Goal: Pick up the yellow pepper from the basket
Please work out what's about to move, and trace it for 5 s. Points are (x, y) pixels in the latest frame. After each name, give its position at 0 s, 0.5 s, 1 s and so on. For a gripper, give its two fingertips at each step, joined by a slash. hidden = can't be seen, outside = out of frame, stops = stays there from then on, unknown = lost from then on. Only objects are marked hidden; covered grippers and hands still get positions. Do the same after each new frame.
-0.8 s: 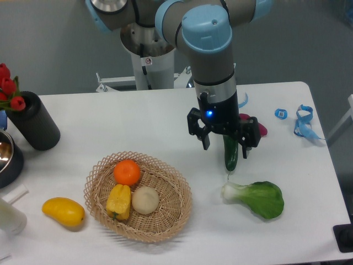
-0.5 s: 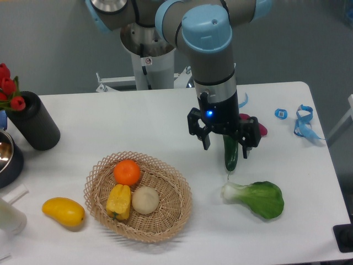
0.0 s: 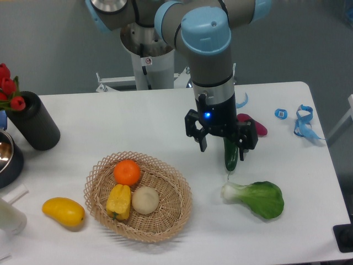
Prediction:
yellow bell pepper: (119, 202) (119, 202) (119, 202) (119, 202) (119, 202) (119, 202) (119, 202) (119, 202) (119, 203) (129, 201) (160, 194)
gripper: (243, 157)/(207, 149) (224, 166)/(187, 160) (174, 184)/(137, 178) (140, 202)/(105, 196) (138, 205)/(106, 197) (135, 212)/(106, 201) (135, 211)/(106, 200) (133, 210)/(105, 200) (133, 211)/(106, 200) (125, 211)/(114, 206) (145, 214)/(133, 211)

